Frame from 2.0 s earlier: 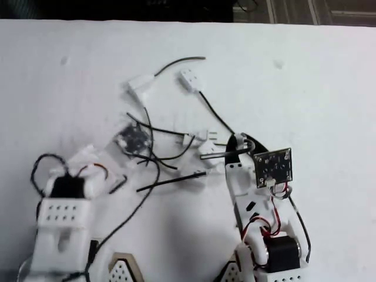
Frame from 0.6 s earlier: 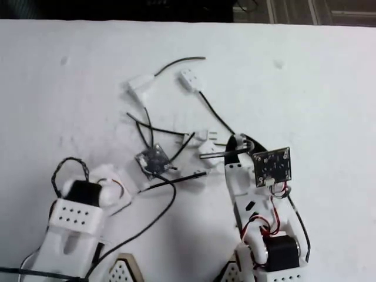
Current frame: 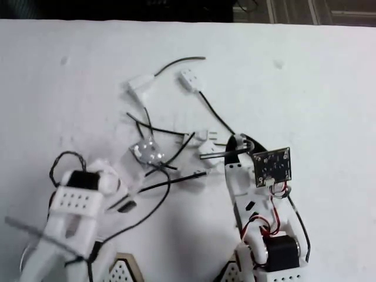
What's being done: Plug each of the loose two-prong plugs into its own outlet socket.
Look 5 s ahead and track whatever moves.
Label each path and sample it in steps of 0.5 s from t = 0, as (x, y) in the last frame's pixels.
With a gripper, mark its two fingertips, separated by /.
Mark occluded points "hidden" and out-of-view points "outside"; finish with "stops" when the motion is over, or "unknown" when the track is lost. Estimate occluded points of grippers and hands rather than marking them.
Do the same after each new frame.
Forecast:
white outlet socket with black cord: (132, 185) (131, 182) (132, 170) (134, 169) (130, 174) stops
white two-prong plug with black cord: (241, 143) (241, 143) (241, 143) (241, 143) (240, 143) (237, 146) (236, 146) (223, 152) hidden hidden hidden
left gripper: (125, 179)/(134, 191) (125, 176)/(135, 189) (125, 165)/(136, 176) (127, 164)/(139, 176) (124, 167)/(135, 180) (122, 167)/(135, 178) (102, 160)/(113, 168) (65, 179)/(75, 181) (49, 198)/(58, 197) (39, 216)/(47, 213) (39, 216)/(47, 213)
right gripper: (233, 136)/(243, 134) (233, 136)/(243, 134) (233, 136)/(243, 134) (233, 136)/(243, 134) (232, 136)/(242, 134) (228, 138)/(241, 137) (227, 139)/(240, 137) (213, 147)/(225, 144) (175, 158)/(185, 152) (132, 170)/(140, 161) (123, 172)/(132, 164)

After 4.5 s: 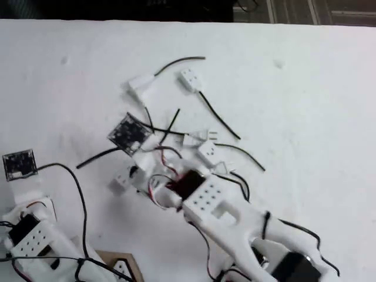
white outlet socket with black cord: (129, 175) (129, 175) (129, 175) (129, 175) (129, 175) (129, 175) (130, 175) (132, 175) (133, 176) (135, 177) (140, 175)
right gripper: (132, 170)/(140, 161) (123, 172)/(132, 164) (115, 175)/(124, 166) (112, 177)/(121, 168) (112, 177)/(121, 168) (113, 177)/(121, 168) (114, 178)/(123, 169) (116, 181)/(125, 172) (120, 184)/(127, 175) (123, 188)/(130, 178) (128, 176)/(136, 167)

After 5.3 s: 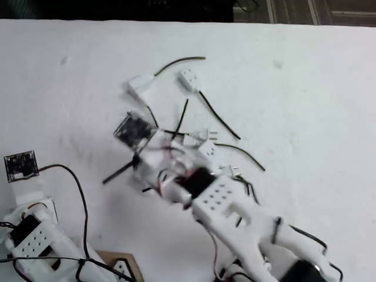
left gripper: (39, 217)/(48, 214) (39, 217)/(48, 214) (39, 217)/(48, 214) (39, 217)/(48, 214) (39, 217)/(48, 214) (39, 217)/(48, 214) (39, 217)/(48, 214) (40, 217)/(48, 214) (41, 215)/(49, 212) (49, 198)/(60, 195) (68, 161)/(87, 158)
right gripper: (135, 159)/(145, 150) (161, 99)/(172, 92) (145, 149)/(154, 141) (139, 174)/(147, 165) (140, 177)/(149, 168) (141, 178)/(149, 168) (141, 178)/(150, 168) (142, 179)/(154, 166) (155, 181)/(167, 167) (178, 180)/(192, 168) (219, 177)/(236, 170)

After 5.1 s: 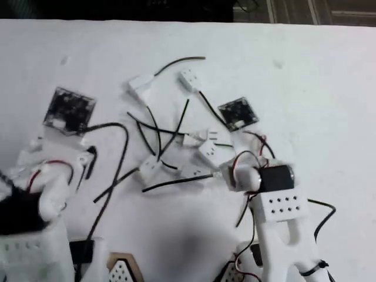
white outlet socket with black cord: (150, 169) (150, 169) (150, 169) hidden hidden hidden hidden hidden (130, 87) stops
white two-prong plug with black cord: (146, 172) (146, 172) (146, 172) hidden hidden hidden hidden hidden (126, 79) stops
left gripper: (72, 154)/(93, 150) (132, 145)/(149, 149) (141, 159)/(159, 165) (133, 140)/(149, 147) (125, 121)/(140, 129) (116, 102)/(130, 110) (106, 94)/(121, 100) (95, 85)/(112, 89) (76, 76)/(93, 78) (22, 68)/(37, 67) (13, 92)/(27, 90)
right gripper: (227, 177)/(244, 171) (242, 176)/(260, 173) (247, 177)/(264, 175) (247, 177)/(264, 175) (247, 177)/(264, 175) (247, 177)/(264, 175) (247, 177)/(264, 175) (247, 177)/(264, 175) (246, 178)/(264, 175) (243, 178)/(260, 176) (236, 179)/(252, 173)

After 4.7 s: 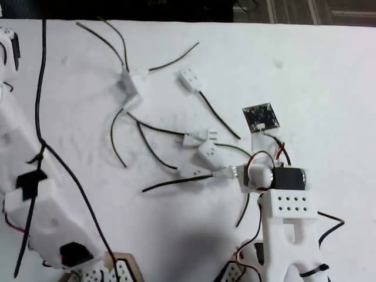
left gripper: (0, 65)/(14, 62) (22, 111)/(35, 109) (43, 156)/(57, 156) (57, 185)/(70, 184) (59, 186)/(71, 186) (60, 188)/(73, 187) (70, 191)/(81, 192) (73, 193)/(83, 194) stops
right gripper: (241, 179)/(259, 176) (233, 180)/(248, 172) (224, 180)/(236, 168) (219, 179)/(229, 164) (219, 174)/(228, 161) (219, 170)/(226, 157) (216, 177)/(224, 164) (216, 182)/(223, 170) stops

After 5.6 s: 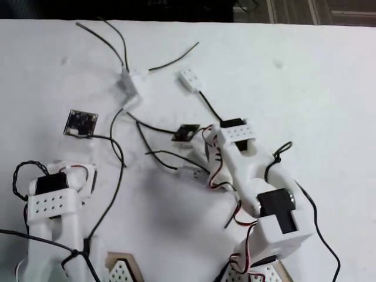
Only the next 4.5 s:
left gripper: (74, 196)/(85, 197) (72, 188)/(82, 189) (82, 166)/(92, 167) (105, 151)/(112, 151) (129, 152)/(134, 152) (147, 172)/(152, 175) (150, 176)/(154, 179) (117, 149)/(122, 149) (128, 163)/(132, 167) (143, 170)/(147, 177)
right gripper: (217, 184)/(224, 172) (210, 177)/(217, 164) (190, 173)/(199, 162) (174, 180)/(183, 171) (156, 186)/(165, 177) (145, 193)/(154, 183) (147, 196)/(157, 186) (208, 159)/(220, 152) (232, 145)/(245, 142) (250, 137)/(264, 135)

